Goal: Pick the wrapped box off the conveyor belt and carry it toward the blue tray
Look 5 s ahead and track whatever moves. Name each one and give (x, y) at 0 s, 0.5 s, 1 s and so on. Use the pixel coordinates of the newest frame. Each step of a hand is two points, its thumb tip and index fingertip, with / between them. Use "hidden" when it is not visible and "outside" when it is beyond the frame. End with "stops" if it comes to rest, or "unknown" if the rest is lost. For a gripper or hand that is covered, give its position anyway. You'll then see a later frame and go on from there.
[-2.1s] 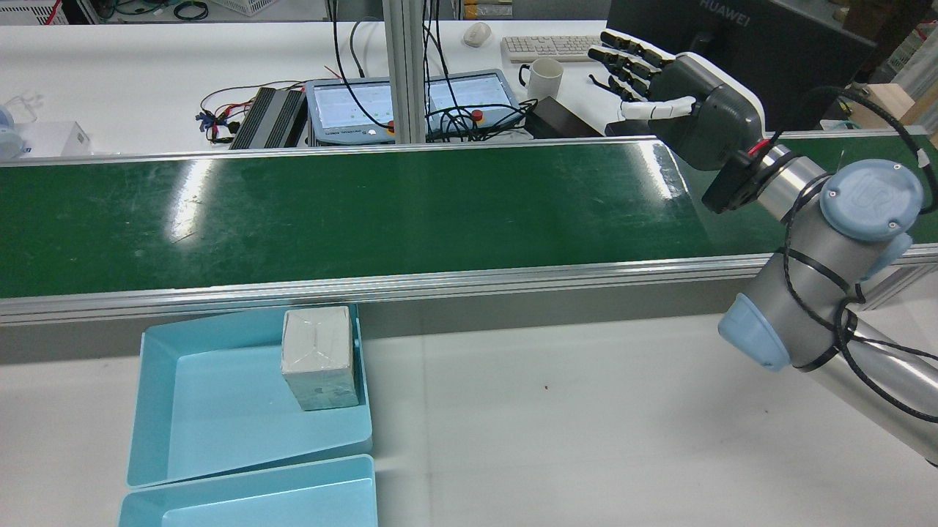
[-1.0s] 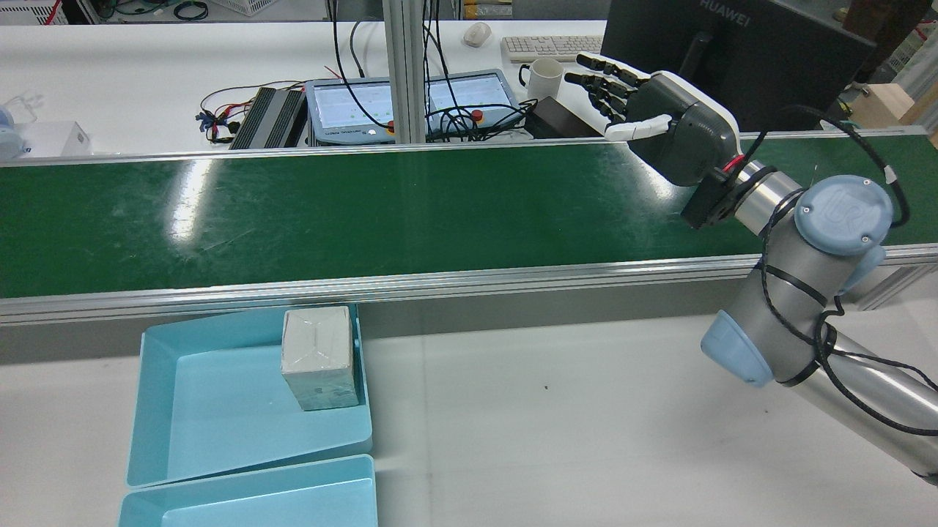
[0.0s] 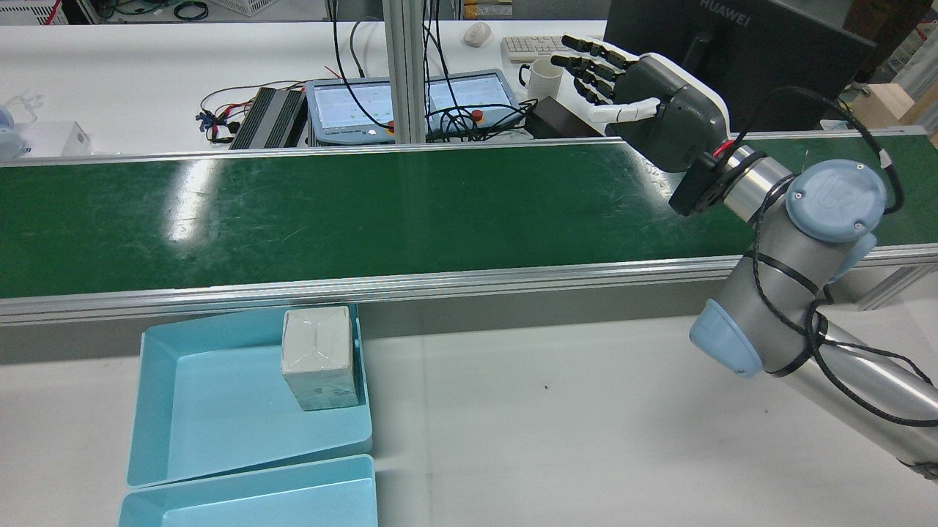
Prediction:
plastic-wrapped white box: hidden hidden (3, 196) (8, 188) (18, 179) (31, 173) (49, 170) (73, 168) (103, 166) (133, 165) (163, 163)
five-fingered robot hand: (591, 114)/(563, 40) (592, 113)/(564, 37) (595, 110)/(566, 32) (598, 107)/(567, 31) (598, 108)/(567, 33) (597, 110)/(567, 34) (596, 110)/(567, 34) (593, 112)/(565, 37) (589, 118)/(565, 48) (589, 124)/(569, 58) (586, 129)/(564, 66)

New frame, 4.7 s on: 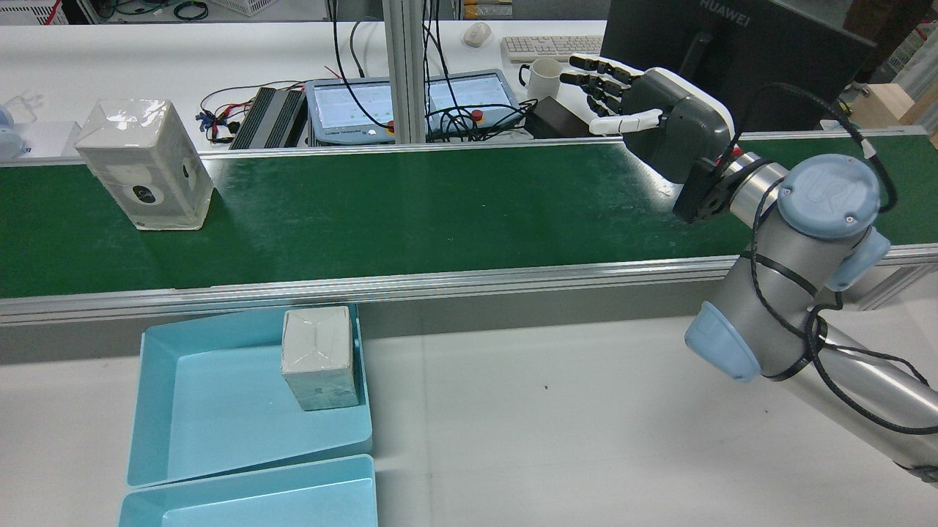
plastic-wrapped white box: (147, 164) (177, 163) (206, 162) (235, 161) (265, 159) (294, 158) (321, 157) (350, 155) (378, 154) (407, 153) (437, 152)
five-fingered robot hand: (591, 126)/(570, 60) (582, 132)/(559, 71) (576, 132)/(553, 68) (572, 132)/(549, 65) (573, 137)/(549, 67) (560, 132)/(534, 66) (548, 149)/(523, 85) (544, 152)/(523, 85) (539, 155)/(522, 86) (527, 162)/(514, 91) (503, 173)/(492, 100)

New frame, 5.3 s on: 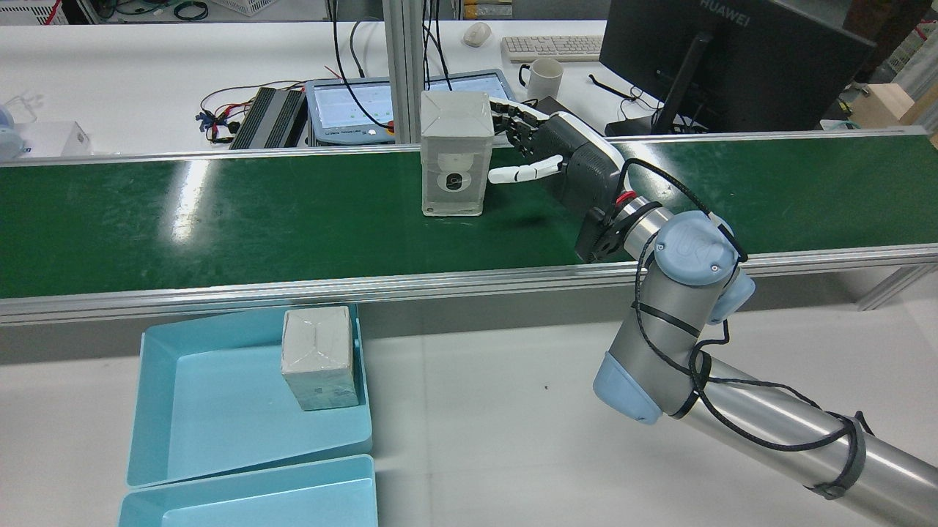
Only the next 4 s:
plastic-wrapped white box: (456, 152) (467, 144) (478, 135) (476, 137) (384, 214) (297, 288) (278, 315) (258, 343) (246, 359)
five-fingered robot hand: (490, 176)/(476, 101) (490, 155)/(481, 88) (490, 134)/(487, 74) (477, 126)/(478, 72) (379, 206)/(382, 144) (288, 283)/(292, 212) (275, 328)/(275, 223) (262, 373)/(259, 234) (255, 400)/(249, 240)

